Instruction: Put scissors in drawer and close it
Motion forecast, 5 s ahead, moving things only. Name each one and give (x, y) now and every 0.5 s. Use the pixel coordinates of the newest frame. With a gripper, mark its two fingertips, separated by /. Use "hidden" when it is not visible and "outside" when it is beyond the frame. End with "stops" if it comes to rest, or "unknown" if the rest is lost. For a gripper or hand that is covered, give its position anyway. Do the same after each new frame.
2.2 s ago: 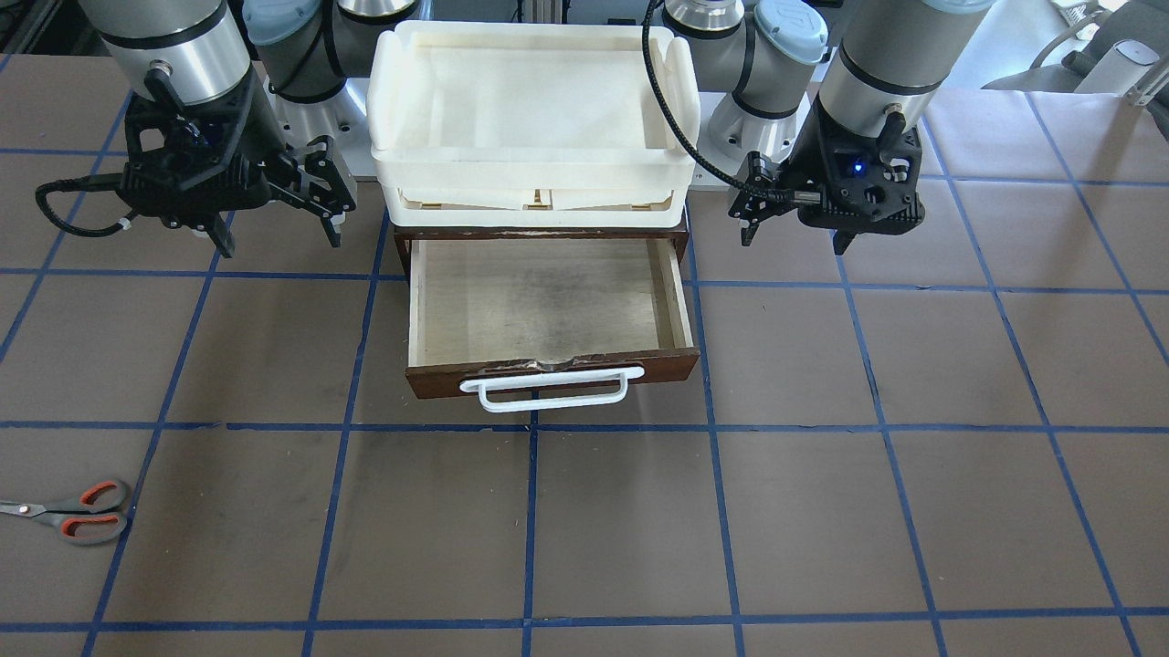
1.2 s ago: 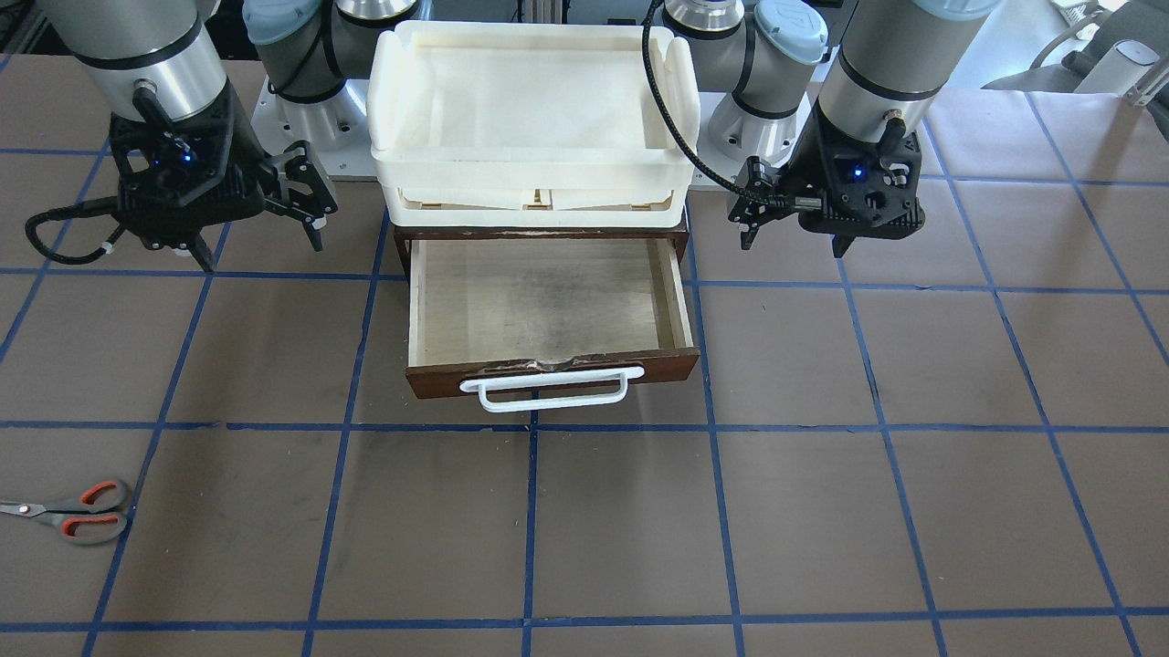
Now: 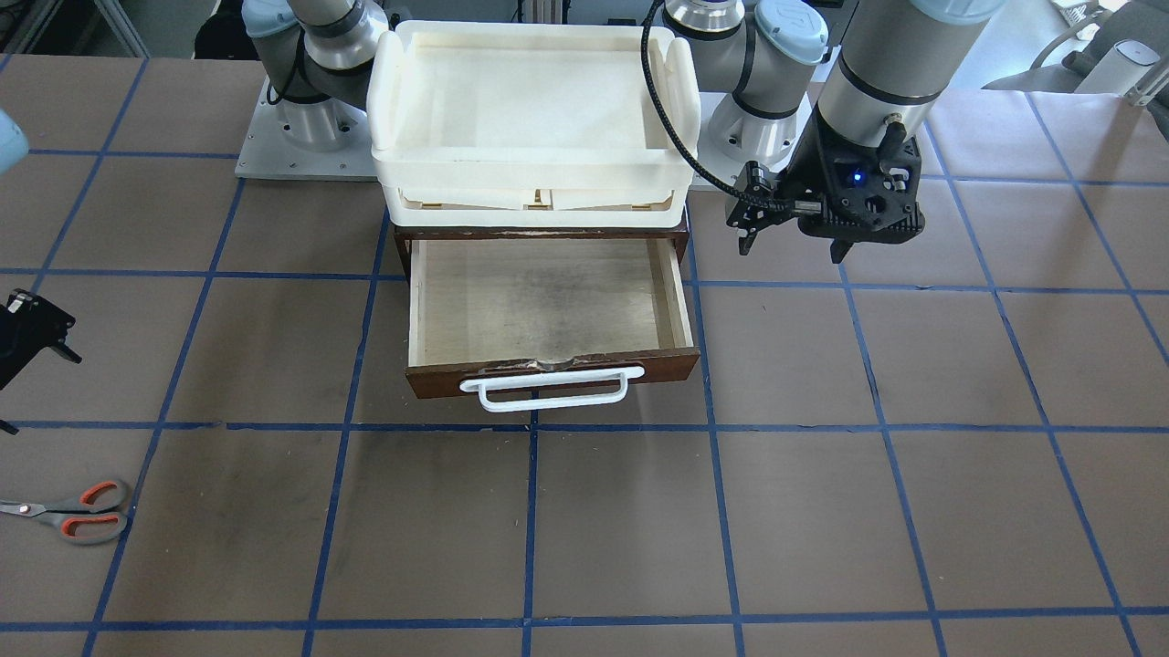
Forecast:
orange-and-grey scissors: (57, 511) (57, 511) (57, 511) (57, 511) (56, 511) (53, 507) (99, 473) (193, 409) (287, 345) (380, 312) (472, 312)
left gripper: (15, 431)/(79, 360) (1, 517)/(15, 449) (11, 529)/(31, 465) (24, 532)/(56, 473) (35, 533)/(74, 481) (35, 522)/(58, 489) (78, 485)/(92, 462) (163, 424)/(176, 403) (248, 362)/(260, 343) (342, 330)/(351, 312) (444, 330)/(450, 312)

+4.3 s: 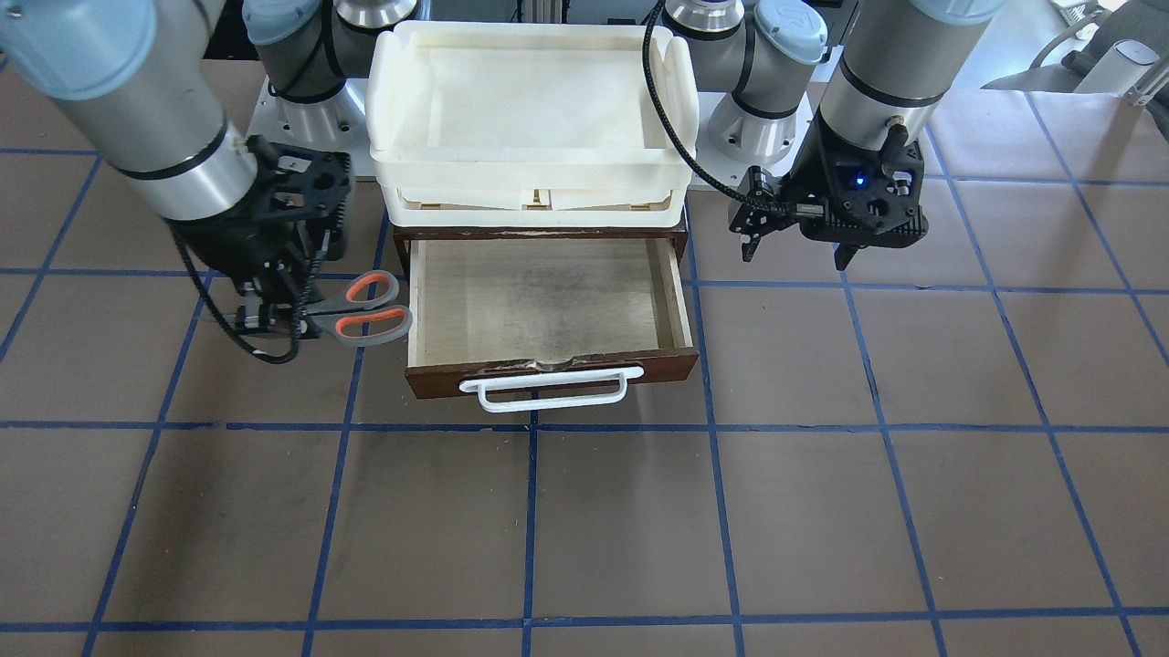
orange-and-grey scissors: (336, 312) (428, 312) (519, 312) (566, 313) (568, 312) (565, 308) (562, 307) (561, 314) stops
left gripper: (292, 330)/(303, 312) (394, 330)/(402, 312) (496, 330)/(501, 312) (550, 331)/(553, 313) (555, 330)/(558, 312) (553, 326)/(557, 307) (552, 325)/(555, 303) (552, 335)/(554, 304) (530, 335)/(539, 293) (461, 314)/(493, 253) (397, 290)/(452, 225)

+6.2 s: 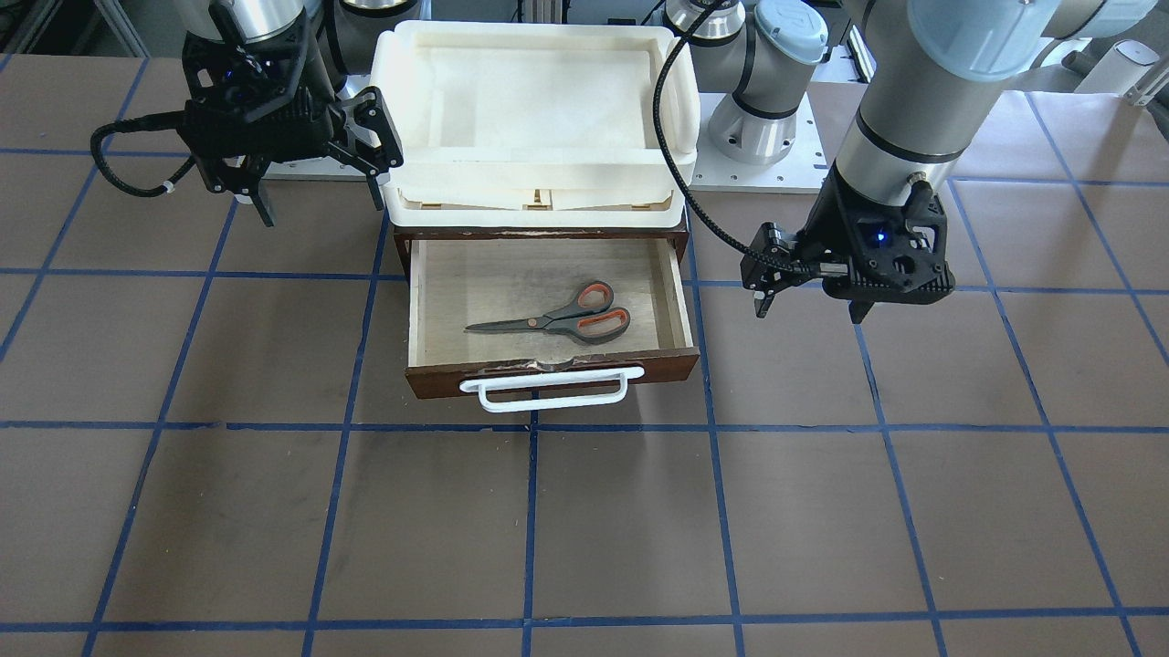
orange-and-grey scissors: (561, 319) (561, 319) (561, 319) (561, 319) (561, 319) (561, 317) (561, 313) (561, 308) (560, 303) (559, 297) (557, 291)
wooden drawer with white handle: (548, 319) (548, 319) (548, 319) (548, 319) (548, 319) (548, 317) (548, 313) (548, 308) (548, 304) (547, 298) (546, 293)
left gripper: (269, 224)/(378, 206) (257, 215)/(366, 210) (236, 215)/(347, 213) (232, 215)/(343, 213) (232, 214)/(342, 212) (230, 211)/(340, 210) (228, 208)/(338, 207) stops
right gripper: (760, 316)/(857, 323) (738, 397)/(842, 398) (637, 441)/(738, 444) (592, 447)/(695, 449) (563, 444)/(668, 445) (552, 435)/(658, 435) (553, 420)/(658, 420) (553, 406)/(658, 406) (553, 394)/(658, 394) (553, 384)/(658, 384) (553, 374)/(658, 374)

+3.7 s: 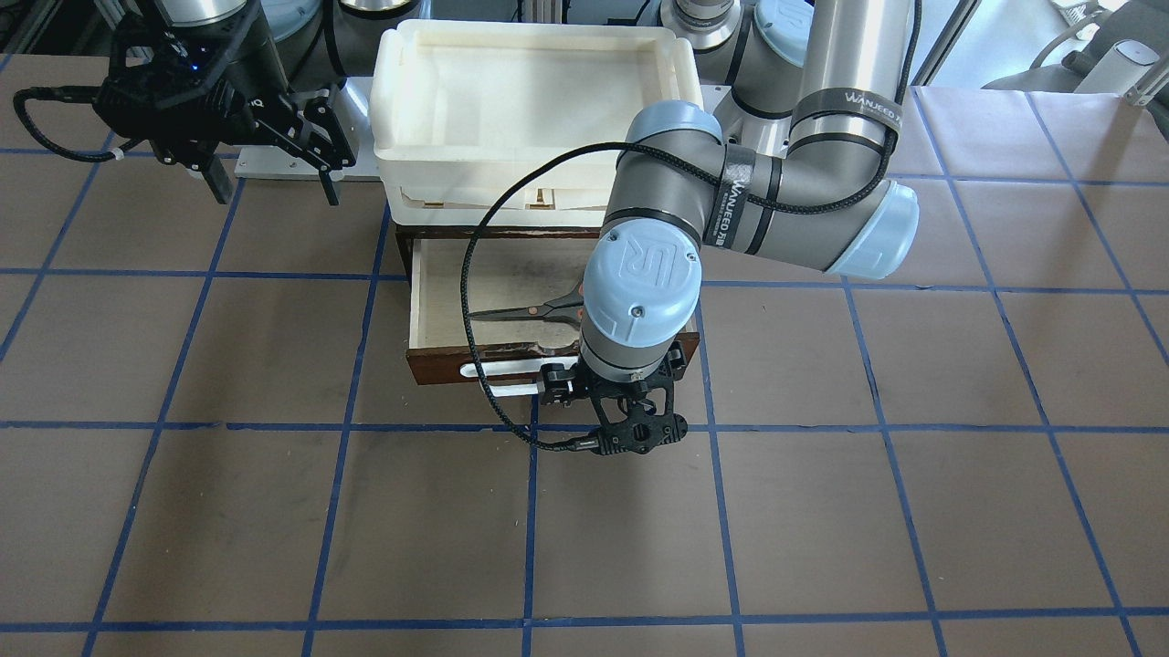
orange-and-grey scissors: (561, 307) (559, 301) (558, 295) (557, 290) (557, 290) (557, 287) (557, 278) (557, 268) (557, 258) (557, 254) hidden
wooden drawer with white handle: (548, 307) (547, 301) (547, 296) (546, 292) (546, 292) (546, 289) (546, 280) (545, 271) (543, 262) (543, 255) (543, 251)
right gripper: (553, 400)/(658, 400) (553, 390)/(658, 390) (553, 380)/(658, 380) (553, 376)/(658, 376) (553, 393)/(658, 393) (552, 396)/(656, 396) (548, 375)/(652, 375) (546, 361)/(649, 361) (545, 348)/(647, 348) (545, 337)/(646, 337) (545, 327)/(646, 329)

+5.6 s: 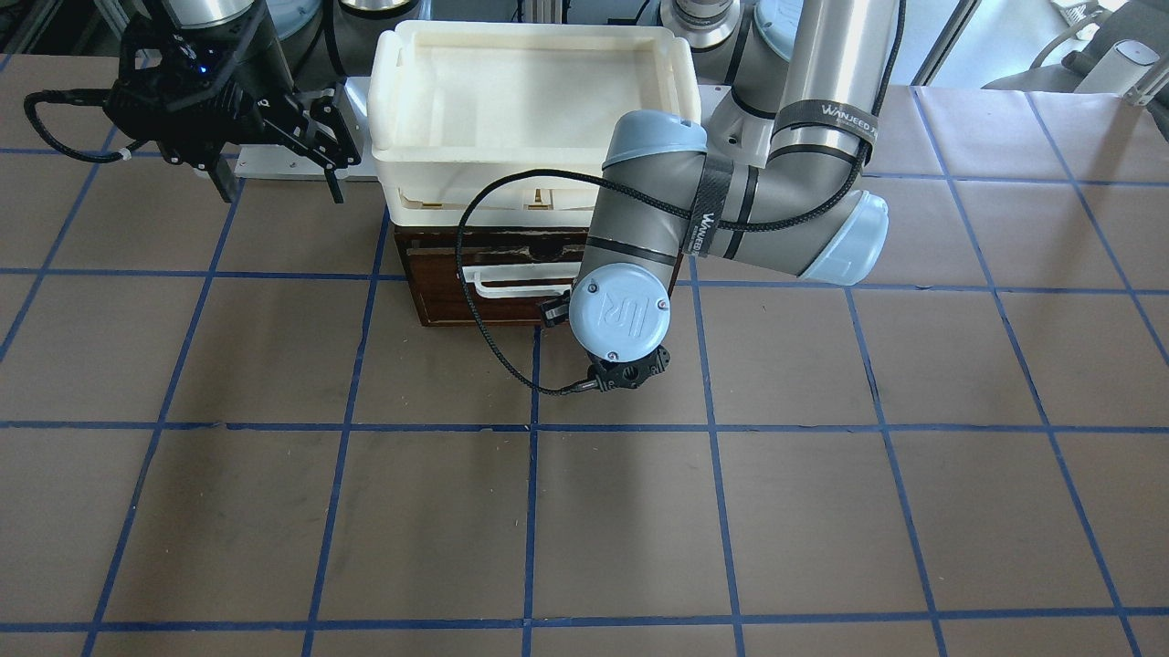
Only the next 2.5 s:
right gripper: (546, 316)/(645, 319) (549, 328)/(647, 334) (552, 341)/(649, 349) (578, 360)/(677, 370) (641, 371)/(742, 380) (725, 365)/(829, 367)

